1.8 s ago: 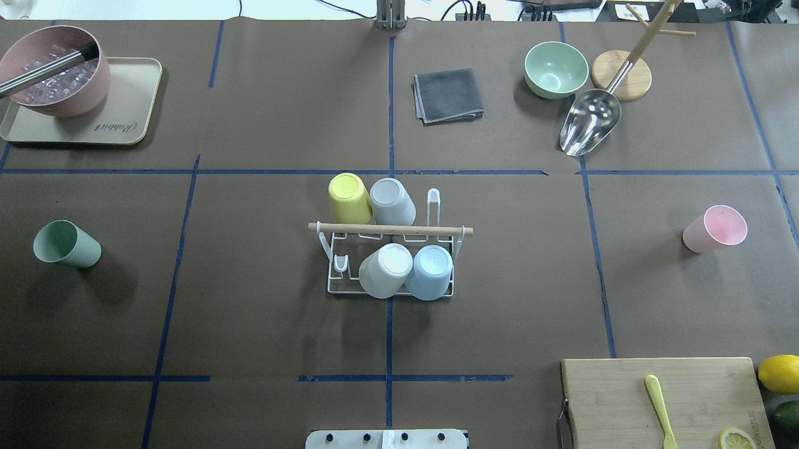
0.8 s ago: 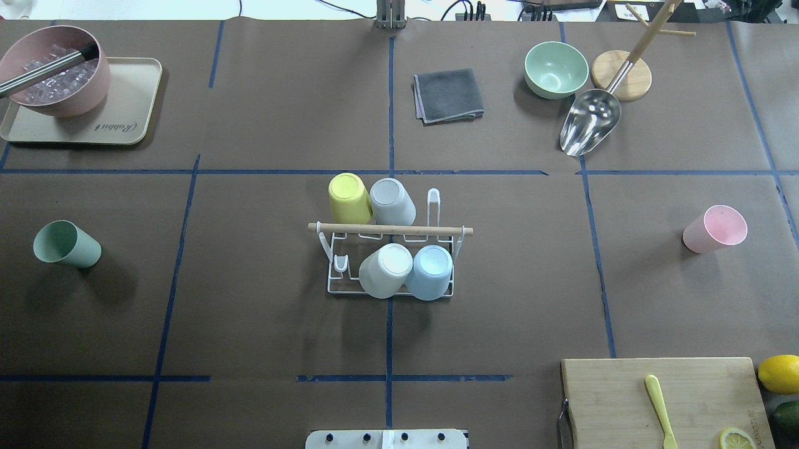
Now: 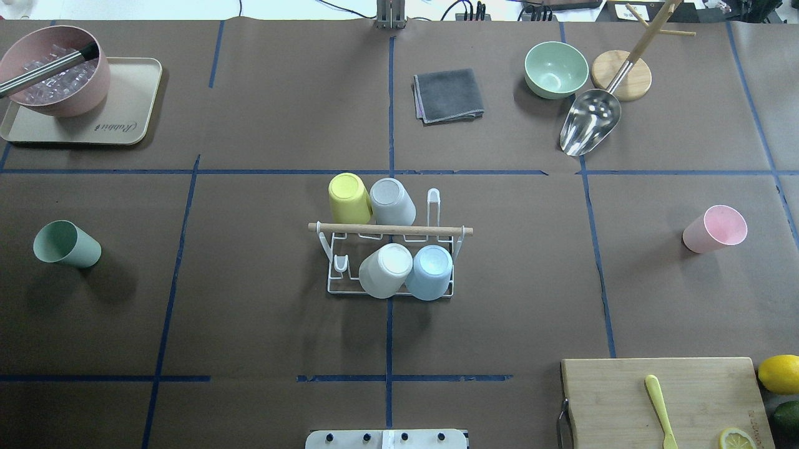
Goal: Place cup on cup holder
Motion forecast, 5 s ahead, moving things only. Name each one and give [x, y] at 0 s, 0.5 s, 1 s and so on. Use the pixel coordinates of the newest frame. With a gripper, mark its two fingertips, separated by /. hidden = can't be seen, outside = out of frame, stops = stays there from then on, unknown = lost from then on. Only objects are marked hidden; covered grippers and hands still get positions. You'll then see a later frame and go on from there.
robot's left gripper: outside outside outside outside outside/[27, 157] [35, 173]/[79, 190] [54, 196]/[96, 211] [60, 211]/[101, 224] [61, 221]/[103, 233] [51, 229]/[96, 241] [54, 240]/[98, 252]
robot's right gripper: outside outside outside [746, 173]/[786, 155] [683, 187]/[720, 161] [668, 208]/[701, 176] [672, 222]/[697, 185] [685, 232]/[702, 193] [694, 240]/[712, 203] [696, 246]/[716, 211] [699, 247]/[721, 213]

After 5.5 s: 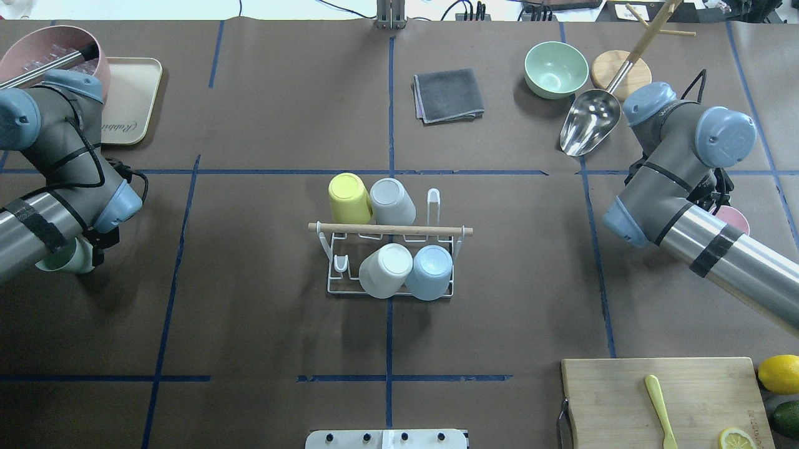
green cup: [66, 252] [64, 259] [64, 254] [71, 218] [80, 183] [137, 141] [180, 99] [202, 64] [236, 73] [267, 116] [286, 169]
pink cup: [718, 229] [717, 229] [717, 228] [719, 227] [722, 225] [732, 206] hidden [630, 136] [566, 102] [487, 121] [465, 150]
robot's left gripper: [50, 252]/[95, 264] [47, 262]/[93, 274] [50, 266]/[83, 275] [39, 231]/[74, 240] [78, 178]/[107, 192] [137, 135]/[159, 155] [184, 93]/[200, 119] [207, 58]/[224, 91] [246, 59]/[267, 96] [275, 97]/[301, 138] [297, 148]/[325, 188]
robot's right gripper: [706, 250]/[729, 218] [708, 256]/[729, 223] [706, 255]/[726, 220] [713, 255]/[729, 222] [719, 253]/[731, 225] [725, 226]/[738, 199] [675, 198]/[688, 169] [625, 165]/[637, 138] [550, 127]/[564, 99] [469, 148]/[485, 115] [444, 182]/[458, 150]

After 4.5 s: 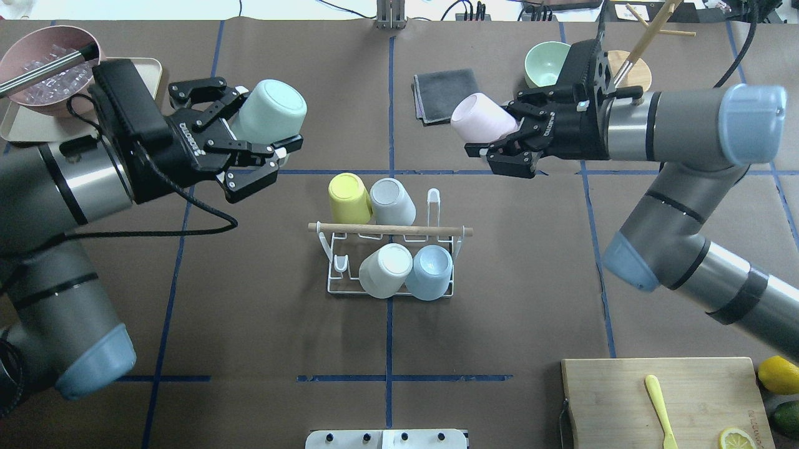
green cup: [268, 117] [286, 170] [306, 206] [326, 228] [335, 241] [336, 245] [339, 255] [342, 265] stops
pink cup: [484, 122] [464, 151] [446, 165] [436, 164] [431, 170] [428, 180] [432, 191] [435, 201] stops
robot's left gripper: [276, 99]/[302, 139] [297, 149]/[326, 189] [311, 182]/[339, 222] [333, 201]/[358, 239] [340, 215]/[364, 252] [340, 220]/[363, 257] [344, 231]/[365, 267] [336, 228]/[365, 276] [332, 223]/[363, 274] [314, 162]/[352, 218] [288, 92]/[328, 153]
robot's right gripper: [467, 149]/[483, 117] [444, 183]/[458, 151] [421, 186]/[438, 154] [415, 183]/[433, 151] [410, 190]/[427, 159] [409, 200]/[425, 168] [411, 203]/[428, 171] [413, 205]/[435, 164] [421, 177]/[446, 138] [508, 130]/[536, 103] [686, 135]/[718, 126]

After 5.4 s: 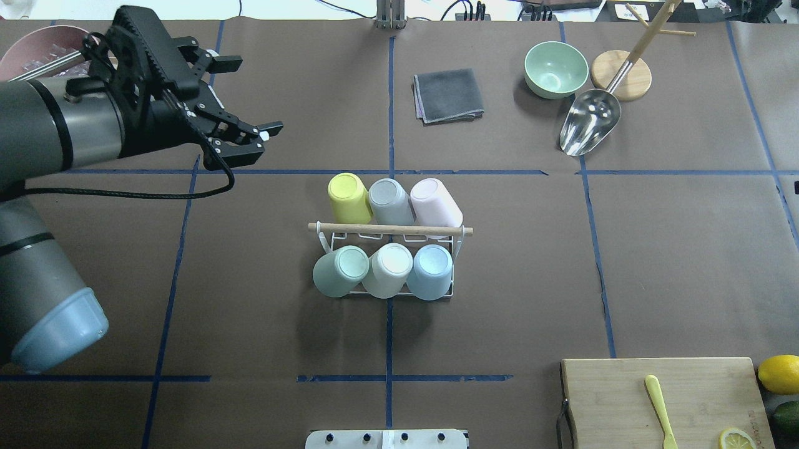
robot's left gripper: [241, 68]/[278, 127] [153, 81]/[189, 127] [31, 89]/[81, 118] outside outside outside outside outside outside outside outside
robot's right gripper: [797, 187]/outside outside outside outside outside outside outside outside stops

